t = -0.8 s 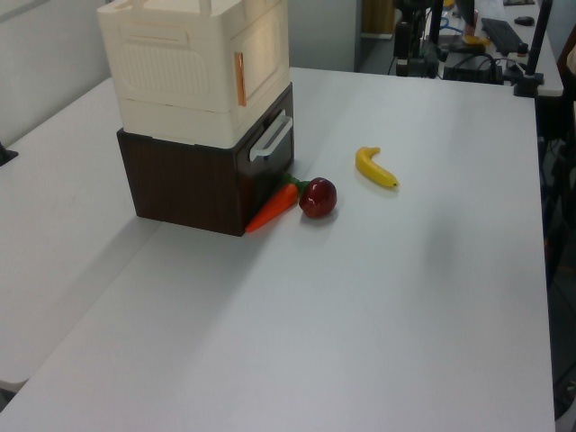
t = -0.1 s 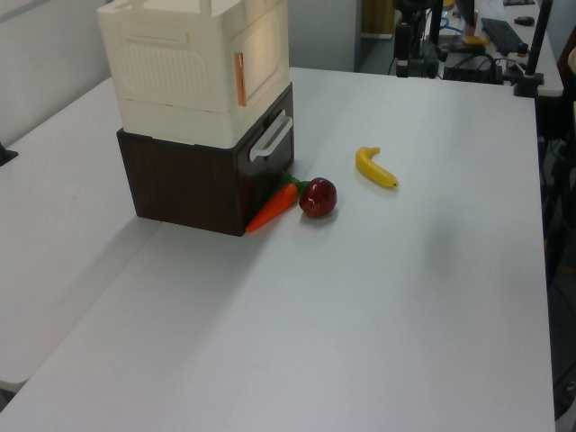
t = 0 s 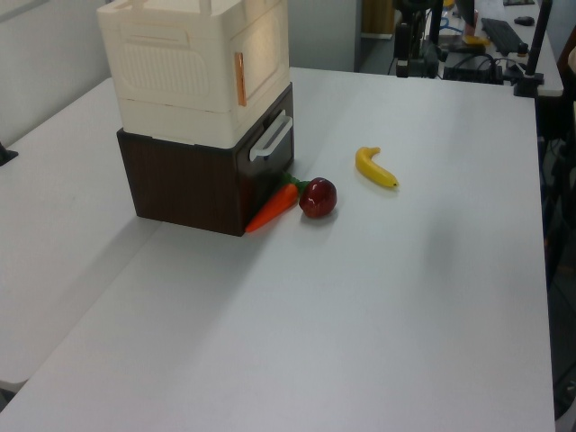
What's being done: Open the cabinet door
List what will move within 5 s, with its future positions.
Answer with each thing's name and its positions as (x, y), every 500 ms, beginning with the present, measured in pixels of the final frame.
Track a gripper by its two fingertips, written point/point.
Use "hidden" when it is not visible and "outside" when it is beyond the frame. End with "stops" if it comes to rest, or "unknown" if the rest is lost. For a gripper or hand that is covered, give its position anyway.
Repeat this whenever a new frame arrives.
cream cabinet door with copper handle: (259, 57) (259, 57) (259, 57) (259, 57) (259, 57) (259, 57) (259, 57) (260, 57) (262, 57) (266, 58) (279, 58)
gripper: (413, 60)/(403, 78) (412, 60)/(402, 77) (393, 38)/(383, 54) (330, 33)/(314, 47) (271, 38)/(255, 54) (250, 48)/(234, 66) (241, 58)/(233, 70) (245, 71)/(242, 74) (250, 72)/(248, 75) (259, 72)/(257, 75) (289, 74)/(280, 83)

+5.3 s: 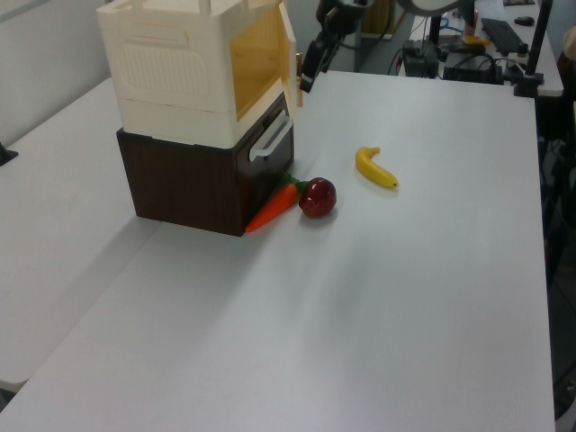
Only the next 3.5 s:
cream cabinet door with copper handle: (289, 58) (304, 57) (312, 56) (318, 54) (326, 52) (335, 47) (341, 42) (343, 39)
gripper: (320, 72)/(304, 90) (367, 22)/(356, 42) outside/(306, 11) (298, 38)/(284, 57) (324, 67)/(312, 88) (358, 70)/(345, 91) (369, 79)/(356, 99) (386, 75)/(373, 93)

